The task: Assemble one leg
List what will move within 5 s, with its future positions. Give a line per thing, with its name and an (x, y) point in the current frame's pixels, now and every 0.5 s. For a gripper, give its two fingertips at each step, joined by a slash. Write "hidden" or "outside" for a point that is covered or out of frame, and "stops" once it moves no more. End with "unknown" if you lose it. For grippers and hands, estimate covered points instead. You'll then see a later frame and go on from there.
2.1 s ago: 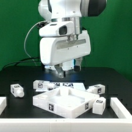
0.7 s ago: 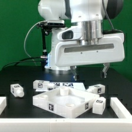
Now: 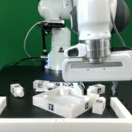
white table leg: (99, 106) (99, 106) (99, 106) (100, 106) (100, 103) (101, 99) (104, 95) (109, 91) (113, 88) (116, 87) (115, 90)
gripper: (87, 95)/(109, 95) (91, 100)/(113, 100) (91, 104)/(113, 104) (92, 107)/(114, 107) (99, 107)/(108, 107) (99, 107)/(108, 107) (97, 86)/(107, 85) (102, 79)/(111, 78) (113, 82)/(122, 82) (114, 89)/(122, 88) (112, 93)/(120, 93)

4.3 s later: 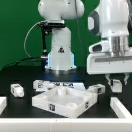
white table leg: (116, 86) (116, 89) (115, 91) (114, 93) stops
gripper: (114, 86)/(122, 85) (113, 92)/(121, 92) (112, 94)/(120, 94) (107, 94)/(125, 93) (92, 81)/(111, 78) (92, 82)/(110, 79) (70, 80)/(89, 78) (63, 80)/(82, 79) (45, 83)/(63, 82) (40, 90)/(58, 91) (37, 96)/(53, 97)

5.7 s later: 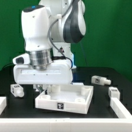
white square tabletop: (65, 99) (69, 100) (77, 100) (90, 108) (93, 110) stops
white table leg: (101, 81) (101, 75) (101, 75) (101, 75) (101, 75) (101, 75) (101, 75) (101, 75) hidden hidden hidden
gripper: (44, 96)/(46, 96) (49, 99)/(51, 99) (51, 101)/(53, 101) (64, 112)/(65, 112) (64, 112)/(66, 112) (62, 112)/(67, 111) (70, 91)/(90, 89) (78, 88)/(99, 86) (92, 83)/(112, 83) (104, 85)/(123, 86) (109, 86)/(127, 86)

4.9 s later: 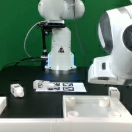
white table leg: (114, 93) (114, 93) (115, 93) (115, 91) (113, 76) (111, 73) (110, 71) (112, 74) (117, 76) (116, 86) (115, 95)
gripper: (106, 85)/(125, 86) (111, 85)/(129, 86) (108, 93)/(126, 94) (111, 94)/(122, 94) (107, 74)/(116, 74) (108, 77)/(117, 76) (105, 70)/(114, 68) (112, 64)/(122, 63) (112, 71)/(122, 70) (109, 79)/(119, 78) (109, 89)/(118, 88)

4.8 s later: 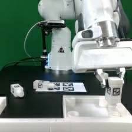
white table leg: (114, 93) (117, 99) (117, 100) (117, 101) (117, 101) (117, 101) (116, 101) stops
gripper: (108, 87)/(118, 86) (111, 93)/(120, 92) (111, 96)/(120, 95) (104, 93)/(124, 91) (109, 97)/outside (113, 100)/(131, 96) (112, 100)/(124, 99) (108, 98)/(119, 99) (107, 97)/(114, 100) (108, 96)/(127, 99) (107, 96)/(131, 97)

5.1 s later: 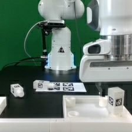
gripper: (105, 97)/(129, 96) (110, 98)/(129, 96) (112, 98)/(123, 99) (112, 99)/(121, 101) (107, 99)/(124, 100) (103, 100)/(128, 98) (108, 99)/(125, 97) (111, 99)/(122, 98) (110, 97)/(118, 100) (107, 96)/(122, 100) (104, 95)/(128, 97)

